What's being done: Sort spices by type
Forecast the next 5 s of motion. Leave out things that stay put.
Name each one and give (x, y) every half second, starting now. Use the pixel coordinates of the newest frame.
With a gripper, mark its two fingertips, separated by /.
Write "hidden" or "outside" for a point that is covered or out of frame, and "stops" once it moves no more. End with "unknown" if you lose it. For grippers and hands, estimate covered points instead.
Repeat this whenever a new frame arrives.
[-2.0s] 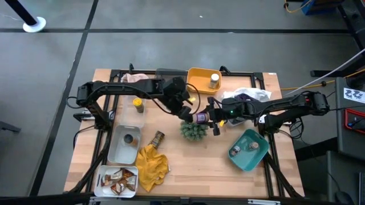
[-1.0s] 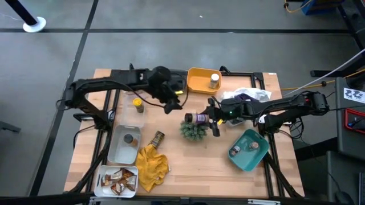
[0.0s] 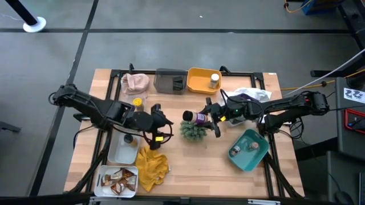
black-lidded spice jar with purple label: (194, 117) (194, 118) (195, 119) (195, 120) (195, 120) (196, 121) (194, 120) (171, 125) (143, 134) hidden hidden
robot's left gripper: (173, 124)/(174, 134) (175, 124)/(176, 133) (182, 116)/(184, 125) (187, 112)/(188, 122) (190, 113)/(190, 123) (191, 115)/(191, 125) (191, 116)/(191, 125) (172, 113)/(173, 121) (125, 136)/(129, 141) (120, 145)/(125, 151) (124, 146)/(129, 152)

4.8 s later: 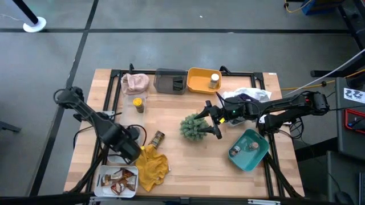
robot's left gripper: (123, 145)/(128, 152) (125, 147)/(130, 153) (129, 147)/(135, 153) (129, 148)/(134, 154) (128, 148)/(133, 154) (127, 148)/(132, 154) (126, 147)/(132, 153) (124, 146)/(130, 154) (123, 144)/(130, 151) (140, 133)/(148, 139) (155, 124)/(162, 131)

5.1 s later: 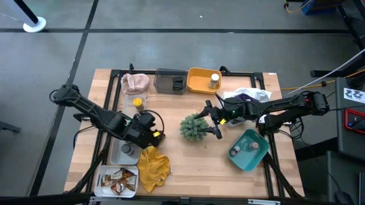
robot's left gripper: (156, 124)/(163, 131) (161, 124)/(167, 131) (164, 131)/(165, 132) (164, 133)/(164, 133) (162, 135)/(162, 135) (162, 133)/(162, 133) (158, 133)/(158, 133) (155, 141)/(157, 146) (151, 134)/(146, 140) stops

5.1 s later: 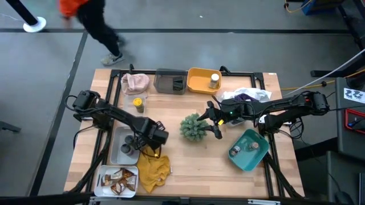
yellow-lidded spice jar: hidden hidden (167, 135) (168, 135) (170, 135) (170, 134) (167, 132) (166, 129) (172, 127) (181, 124) (187, 119)
robot's left gripper: (154, 135)/(148, 140) (155, 133)/(150, 139) (159, 128)/(157, 136) (164, 129)/(163, 136) (164, 131)/(164, 137) (166, 132)/(167, 138) (161, 130)/(162, 136) (161, 127)/(163, 133) (166, 125)/(168, 131) (176, 123)/(176, 129) (182, 117)/(182, 125)
robot's right gripper: (198, 129)/(197, 121) (198, 129)/(197, 121) (198, 129)/(197, 121) (198, 129)/(197, 121) (198, 129)/(197, 121) (198, 129)/(197, 121) (198, 129)/(197, 121) (197, 127)/(196, 119) (196, 127)/(195, 118) (190, 127)/(188, 115) (189, 125)/(187, 112)

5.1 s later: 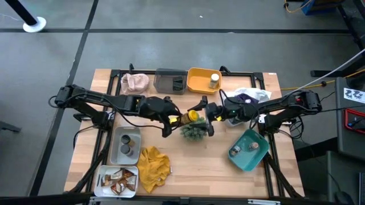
robot's left gripper: (183, 116)/(183, 124) (185, 114)/(185, 122) (185, 114)/(186, 122) (187, 113)/(189, 123) (188, 115)/(189, 123) (188, 113)/(189, 125) (188, 113)/(189, 125) (191, 113)/(192, 125) (192, 112)/(193, 125) (193, 115)/(194, 125) (193, 116)/(193, 124)

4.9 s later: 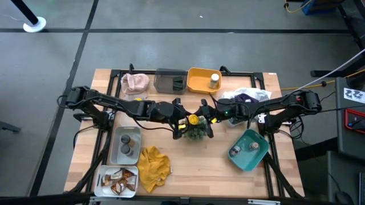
yellow-lidded spice jar: (192, 121) (190, 119) (171, 109) (141, 108) (139, 107) (138, 108) (137, 110) (136, 111) (137, 113) stops
robot's left gripper: (193, 116)/(193, 124) (193, 114)/(193, 122) (173, 102)/(175, 111) (142, 104)/(146, 110) (135, 102)/(141, 108) (137, 104)/(143, 108) (136, 107)/(142, 111) (134, 108)/(140, 111) (135, 109)/(141, 113) (135, 113)/(142, 117) (136, 115)/(142, 121)

